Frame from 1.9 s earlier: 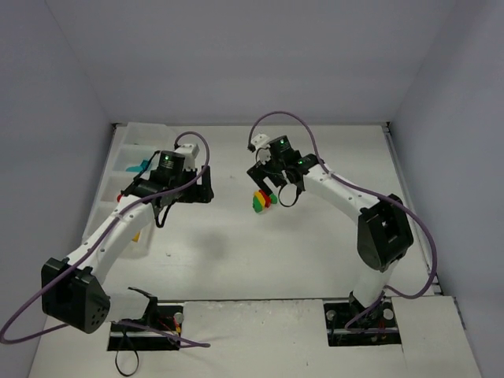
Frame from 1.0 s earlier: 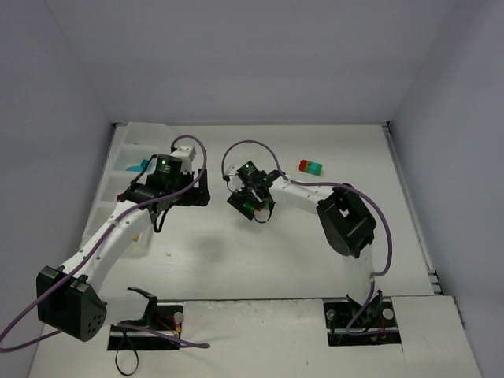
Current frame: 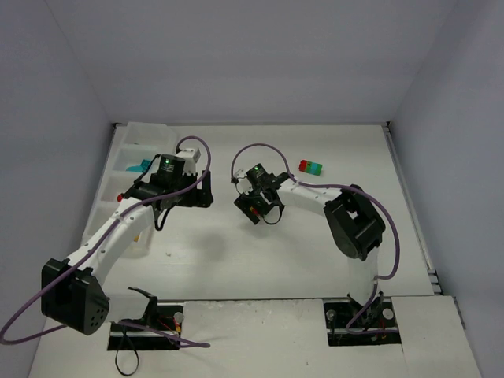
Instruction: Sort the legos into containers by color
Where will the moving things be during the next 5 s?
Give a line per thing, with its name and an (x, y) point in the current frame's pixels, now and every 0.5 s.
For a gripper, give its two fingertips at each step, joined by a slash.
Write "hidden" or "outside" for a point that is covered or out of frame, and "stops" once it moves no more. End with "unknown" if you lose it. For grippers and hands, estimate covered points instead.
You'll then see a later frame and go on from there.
green rounded lego: (251, 209) (249, 199) (249, 186) (250, 185) (250, 186) (251, 186) (253, 186) (252, 186) (249, 183) (244, 181) (237, 180)
yellow curved lego: (254, 209) (253, 200) (255, 188) (256, 186) (256, 186) (257, 186) (259, 186) (259, 185) (256, 183) (251, 181) (244, 179)
red lego: (257, 210) (257, 202) (259, 191) (260, 190) (260, 190) (260, 190) (261, 191) (261, 190) (260, 188) (256, 185) (249, 183)
robot's left gripper: (190, 197)/(211, 199) (194, 195)/(214, 196) (219, 179)/(235, 179) (239, 179)/(252, 178) (249, 180)/(256, 180) (252, 184)/(258, 183) (253, 185)/(256, 185) (251, 184)/(254, 183) (249, 182)/(252, 182) (240, 177)/(243, 176) (237, 179)/(240, 178)
robot's right gripper: (252, 220)/(265, 206) (256, 217)/(263, 210) (260, 199)/(267, 192) (261, 200)/(269, 193) (261, 199)/(268, 192) (261, 200)/(268, 193) (262, 201)/(270, 194) (262, 200)/(269, 193) (260, 199)/(268, 191) (265, 209)/(273, 202) (263, 213)/(270, 206)

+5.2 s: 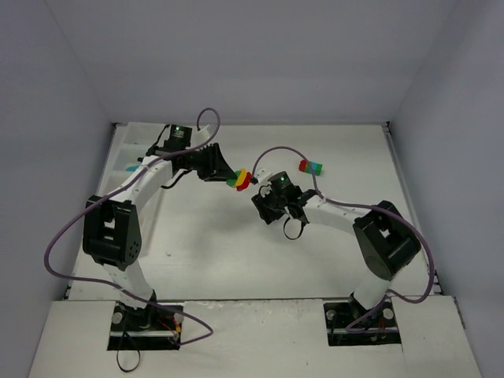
green rounded lego: (234, 179) (232, 182) (241, 189) (244, 192) (237, 188) (224, 178) (191, 153) hidden hidden hidden hidden
yellow curved lego: (240, 178) (238, 182) (245, 188) hidden hidden hidden hidden (261, 209) (266, 203) (299, 186) (332, 185)
red lego: (245, 182) (243, 185) (251, 193) (256, 196) (260, 203) (266, 213) (266, 213) (265, 212) (273, 205) (303, 187) (335, 187)
robot's left gripper: (232, 179)/(235, 178) (231, 182)/(234, 181) (241, 189)/(244, 189) (245, 192)/(248, 191) (245, 194)/(248, 193) (226, 180)/(229, 179) (183, 148)/(187, 147) (148, 125)/(153, 124) (141, 129)/(158, 125) (204, 148)/(222, 148) (257, 195)/(275, 199)
robot's right gripper: (262, 216)/(270, 209) (255, 216)/(274, 200) (246, 204)/(263, 185) (245, 202)/(258, 188) (246, 204)/(255, 192) (255, 220)/(264, 208) (254, 218)/(264, 206) (253, 217)/(263, 205) (259, 212)/(270, 201) (297, 184)/(311, 180) (324, 187)/(339, 190)

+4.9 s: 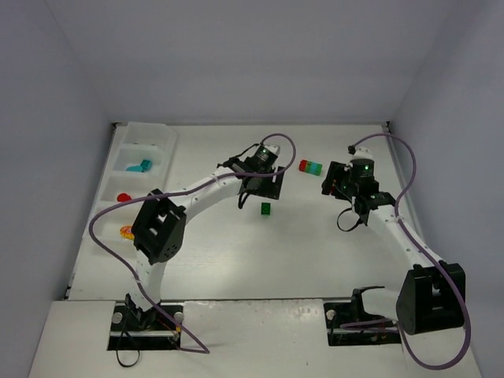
yellow curved lego: (332, 185) (332, 186) (329, 187) (321, 187) (307, 188) (289, 190) (272, 193) (262, 195) stops
red lego: (335, 187) (335, 188) (332, 188) (323, 188) (310, 190) (295, 192) (281, 194) (272, 197) (272, 198) (272, 198) (268, 196)
green square lego: (265, 209) (266, 209) (266, 210) hidden hidden (162, 142) hidden (162, 142) stops
robot's left gripper: (258, 191)/(276, 195) (261, 209)/(273, 211) (249, 196)/(254, 197) (155, 127)/(160, 127) (150, 137)/(163, 136) (163, 133)/(180, 129) (242, 163)/(255, 161) (261, 181)/(274, 181) (259, 192)/(270, 192) (268, 195)/(271, 195) (264, 194)/(267, 194)
robot's right gripper: (324, 185)/(339, 188) (324, 186)/(339, 190) (321, 188)/(336, 191) (308, 189)/(323, 190) (295, 190)/(309, 188) (280, 195)/(293, 189) (267, 198)/(278, 188) (258, 202)/(268, 191) stops

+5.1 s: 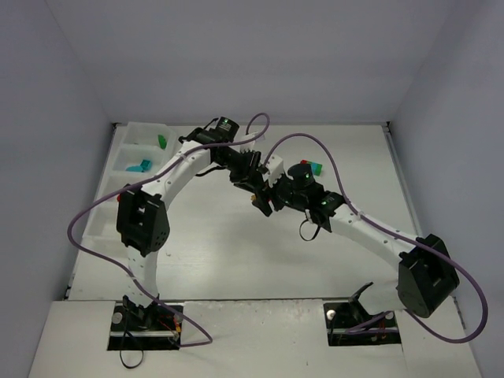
yellow curved lego: (258, 195) (252, 190) (250, 185) (248, 183) (251, 183) (251, 184) (251, 186) (250, 187) (244, 184) (222, 176) (136, 200)
red lego: (267, 196) (260, 192) (255, 189) (253, 188) (256, 188) hidden hidden hidden hidden (268, 211) (266, 207)
robot's left gripper: (262, 193)/(266, 193) (254, 190)/(258, 189) (251, 185)/(254, 184) (251, 183)/(254, 182) (252, 184)/(256, 183) (254, 184)/(257, 183) (255, 186)/(258, 185) (253, 187)/(256, 187) (248, 185)/(251, 184) (225, 175)/(229, 175) (130, 204)/(135, 201)
robot's right gripper: (254, 202)/(265, 190) (248, 200)/(258, 187) (249, 213)/(265, 194) (253, 213)/(268, 196) (250, 197)/(266, 179) (248, 198)/(263, 180) (250, 195)/(260, 182) (251, 197)/(260, 184) (252, 202)/(262, 190) (260, 217)/(269, 205) (254, 212)/(264, 200)

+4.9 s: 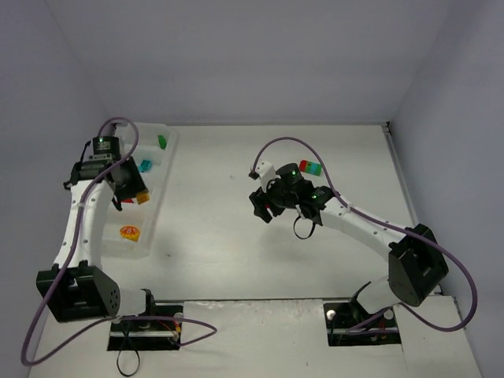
yellow curved lego: (142, 196) (119, 211) (109, 228) hidden hidden hidden hidden hidden hidden hidden hidden
red lego: (266, 206) (266, 207) hidden hidden hidden hidden hidden hidden hidden (197, 185) (136, 176)
robot's left gripper: (141, 194)/(147, 192) (115, 211)/(120, 207) (108, 213)/(126, 198) (209, 170)/(226, 165) (248, 189)/(261, 187) (248, 195)/(261, 194) (257, 195)/(266, 195) (259, 199)/(267, 199) (260, 200)/(264, 200) (177, 175)/(183, 174) (135, 177)/(141, 175)
robot's right gripper: (255, 212)/(265, 200) (254, 213)/(263, 201) (254, 211)/(264, 199) (251, 207)/(261, 194) (247, 204)/(256, 190) (248, 202)/(258, 189) (249, 203)/(259, 190) (249, 202)/(258, 189) (247, 205)/(262, 184) (256, 193)/(277, 176) (277, 179)/(301, 169)

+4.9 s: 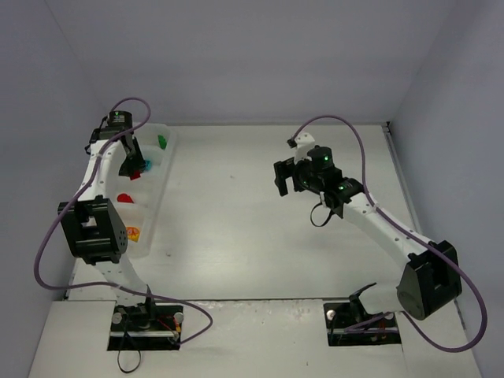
red lego: (135, 172) (139, 185) (136, 191) hidden hidden hidden hidden hidden hidden hidden hidden
red, green and teal lego stack: hidden hidden (310, 167) (310, 167) (310, 167) (308, 169) (293, 173) (271, 178) (247, 183) (243, 184) (243, 183)
robot's left gripper: (134, 174)/(140, 173) (136, 183)/(142, 181) (136, 192)/(148, 188) (164, 176)/(178, 173) (186, 186)/(199, 185) (187, 189)/(200, 188) (191, 190)/(204, 189) (218, 175)/(233, 173) (227, 177)/(240, 174) (233, 180)/(243, 177) (239, 178)/(246, 175)
robot's right gripper: (275, 182)/(298, 171) (278, 179)/(303, 169) (294, 171)/(318, 167) (302, 162)/(327, 159) (304, 171)/(322, 162) (300, 172)/(314, 162) (302, 175)/(307, 172) (256, 181)/(260, 176) (247, 188)/(250, 183) (243, 189)/(246, 183) (243, 187)/(246, 182)

